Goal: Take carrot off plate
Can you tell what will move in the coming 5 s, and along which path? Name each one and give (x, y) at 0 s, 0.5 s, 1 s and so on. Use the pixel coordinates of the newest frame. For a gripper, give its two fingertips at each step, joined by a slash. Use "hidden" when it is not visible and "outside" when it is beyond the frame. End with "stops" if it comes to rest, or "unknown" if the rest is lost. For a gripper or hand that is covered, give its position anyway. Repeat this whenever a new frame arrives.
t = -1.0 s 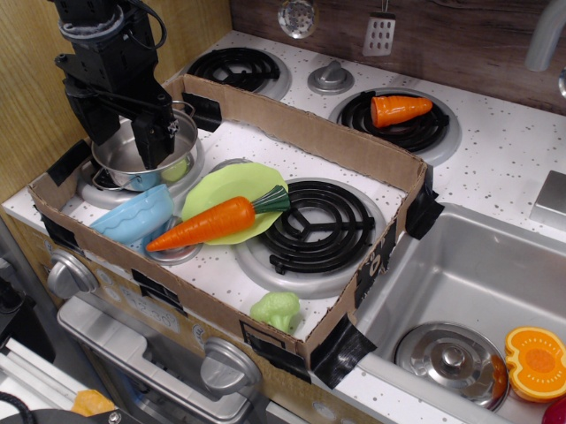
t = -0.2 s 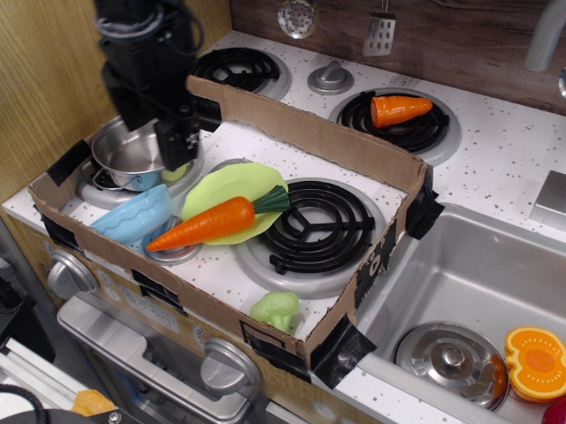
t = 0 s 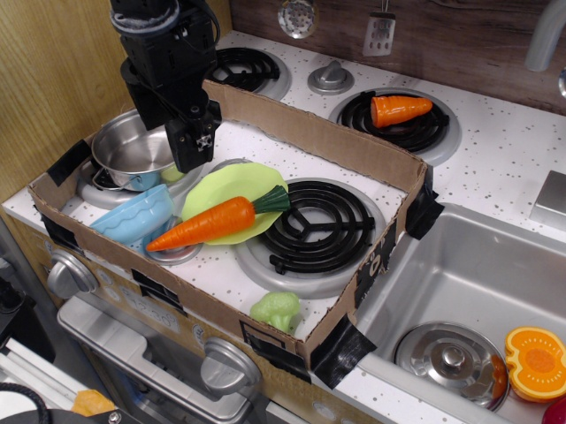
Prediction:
orange toy carrot with green stem: (220, 219) (220, 219) (220, 219) (220, 218) (217, 215) (222, 213) (242, 189) (305, 189) (333, 185) (344, 194) (360, 209)
light green plate: (235, 202) (235, 202) (235, 202) (234, 201) (228, 194) stops
black robot gripper: (152, 128)/(187, 171) (177, 167)/(210, 210) (193, 198)/(219, 242) (206, 210)/(229, 253) (222, 209)/(236, 237) (227, 207)/(244, 235) (239, 180)/(270, 208) (297, 181)/(329, 208) (318, 182)/(351, 203) (325, 184)/(365, 208) (335, 185)/(386, 216)

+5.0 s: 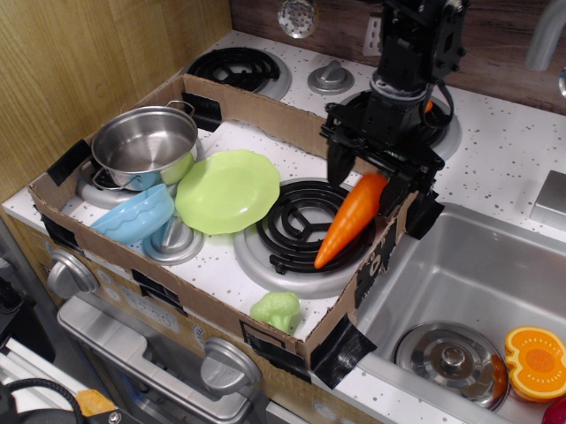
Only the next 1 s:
orange toy carrot with green stem: (360, 209) (372, 208) (378, 216)
black robot gripper: (335, 185)/(386, 216) (323, 171)/(379, 208) (314, 150)/(369, 191)

